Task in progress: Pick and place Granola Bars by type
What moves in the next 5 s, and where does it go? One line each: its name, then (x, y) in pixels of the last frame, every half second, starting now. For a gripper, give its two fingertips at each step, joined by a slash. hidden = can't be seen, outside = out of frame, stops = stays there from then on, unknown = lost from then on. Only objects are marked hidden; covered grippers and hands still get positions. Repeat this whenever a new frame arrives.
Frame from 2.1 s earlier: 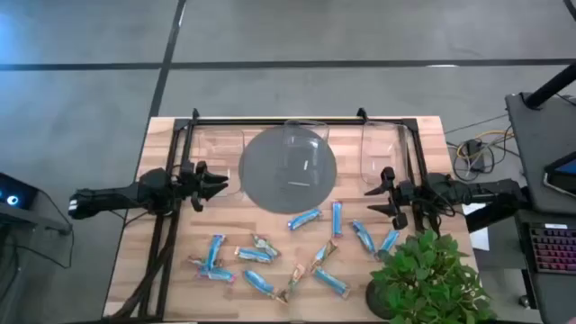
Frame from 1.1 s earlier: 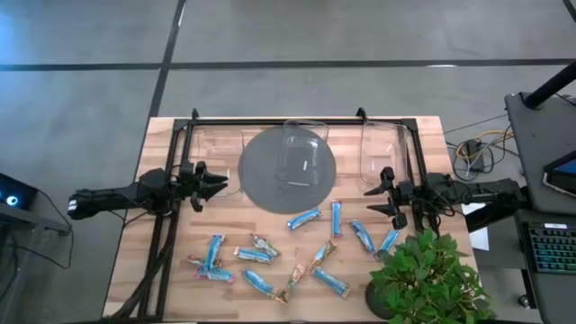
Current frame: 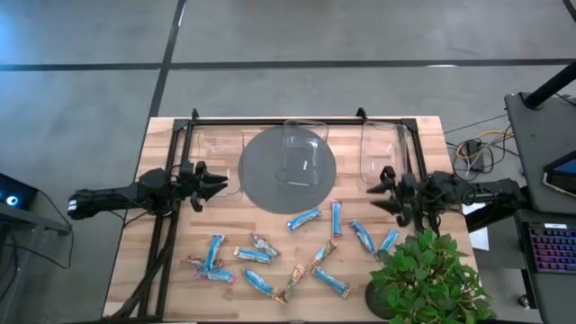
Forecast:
blue granola bar: (387, 245) (387, 245) (387, 245) hidden hidden hidden hidden hidden hidden (377, 192) hidden
robot's right gripper: (369, 200)/(366, 191) (369, 169)/(366, 173) (371, 187)/(376, 191) (379, 200)/(386, 198) (385, 247)/(395, 244) (386, 254)/(402, 255) (378, 248)/(395, 251) (382, 244)/(392, 246) (367, 245)/(367, 245) (377, 183)/(378, 183) (389, 161)/(390, 160)

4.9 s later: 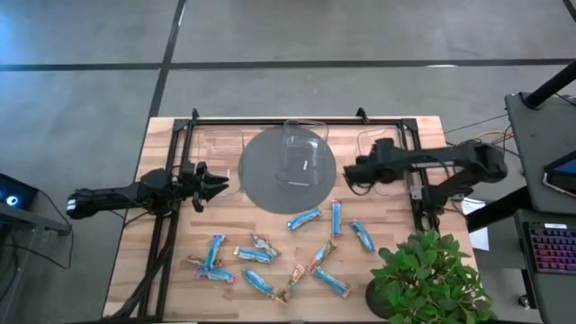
blue granola bar: (363, 237) (363, 237) (363, 237) (363, 237) (363, 237) (363, 237) (363, 237) (345, 210) (323, 178) (305, 151) hidden
robot's right gripper: (387, 158)/(388, 158) (382, 169)/(387, 167) (372, 160)/(384, 156) (350, 179)/(361, 173) (349, 238)/(357, 229) (353, 243)/(362, 235) (360, 238)/(370, 232) (354, 241)/(361, 236) (325, 211)/(325, 211) (303, 156)/(306, 156) (293, 158)/(303, 152)

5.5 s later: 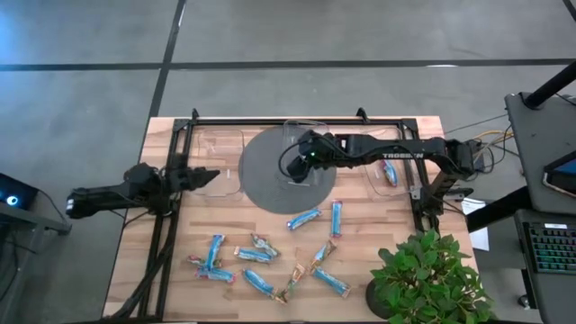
blue granola bar: (304, 219) (304, 219) (304, 219) (304, 219) (304, 219) (304, 219) (303, 218) hidden hidden (299, 168) (299, 168)
robot's left gripper: (222, 173)/(219, 174) (238, 183)/(240, 188) (265, 200)/(266, 207) (291, 216)/(293, 224) (302, 215)/(306, 228) (300, 217)/(304, 229) (299, 217)/(300, 220) (299, 168)/(301, 170) (298, 156)/(304, 157) (268, 199)/(272, 207) (212, 238)/(220, 244)
robot's right gripper: (293, 162)/(302, 154) (297, 149)/(307, 141) (315, 128)/(327, 120) (326, 134)/(338, 124) (334, 135)/(345, 125) (335, 141)/(345, 131) (336, 140)/(346, 129) (356, 122)/(369, 116) (345, 138)/(358, 130) (344, 142)/(356, 133) (334, 153)/(345, 143)

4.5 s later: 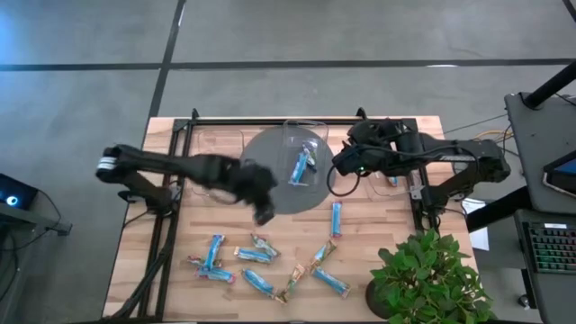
blue granola bar: (213, 253) (213, 253) (213, 253) (217, 249) (236, 228) (254, 207) (275, 175) (300, 152) (307, 167) stops
robot's left gripper: (268, 199)/(272, 207) (212, 238)/(220, 244) (209, 253)/(217, 257) (207, 253)/(215, 257) (209, 253)/(217, 256) (234, 248)/(236, 249) (277, 168)/(278, 168) (298, 154)/(303, 154) (273, 195)/(276, 203) (215, 252)/(216, 263) (207, 248)/(209, 257)
robot's right gripper: (344, 142)/(356, 133) (334, 153)/(345, 143) (328, 162)/(337, 151) (328, 161)/(337, 151) (328, 161)/(337, 151) (329, 158)/(339, 148) (341, 141)/(354, 133) (340, 144)/(353, 136) (340, 147)/(351, 138) (333, 160)/(342, 149) (331, 168)/(339, 156)

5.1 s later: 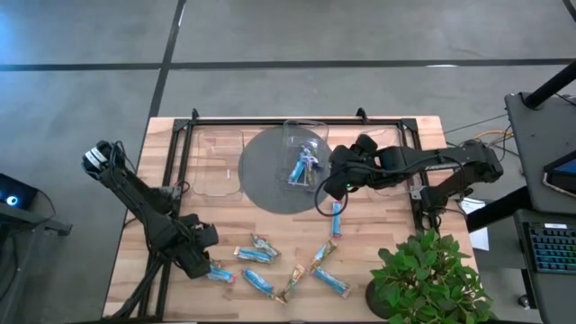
blue and brown granola bar: (205, 262) (205, 262) (205, 262) (205, 261) (206, 255) (228, 243) (262, 209) (284, 190) (287, 190) stops
robot's left gripper: (206, 246)/(208, 255) (206, 248)/(206, 258) (209, 252)/(208, 262) (195, 258)/(194, 268) (195, 254)/(195, 261) (228, 241)/(229, 245) (266, 195)/(267, 199) (278, 187)/(279, 191) (284, 187)/(285, 191) stops
robot's right gripper: (330, 167)/(339, 156) (322, 191)/(329, 180) (321, 193)/(327, 182) (322, 195)/(328, 183) (322, 195)/(328, 183) (314, 195)/(322, 188) (296, 194)/(304, 190) (290, 196)/(298, 192) (287, 196)/(296, 192) (288, 195)/(294, 191) (290, 193)/(292, 192)

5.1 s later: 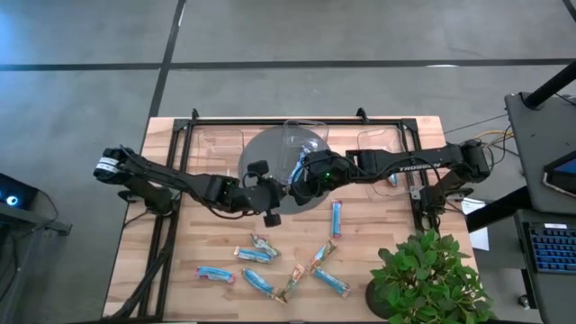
blue and brown granola bar: (291, 188) (300, 185) (315, 180) hidden (375, 172) stops
blue granola bar: (337, 219) (337, 219) (337, 219) (337, 219) (337, 219) (337, 219) (337, 219) (340, 220) (341, 221) (366, 197) (386, 178)
robot's left gripper: (287, 187)/(288, 191) (279, 177)/(283, 186) (255, 178)/(261, 188) (253, 185)/(259, 194) (250, 200)/(255, 210) (239, 208)/(244, 217) (234, 216)/(240, 225) stops
robot's right gripper: (290, 193)/(292, 192) (291, 191)/(293, 190) (353, 163)/(356, 161) (382, 167)/(386, 165) (379, 174)/(387, 171) (356, 169)/(367, 164) (338, 211)/(347, 205) (332, 223)/(341, 216) (336, 225)/(342, 221) (348, 191)/(349, 190) (387, 176)/(393, 174)

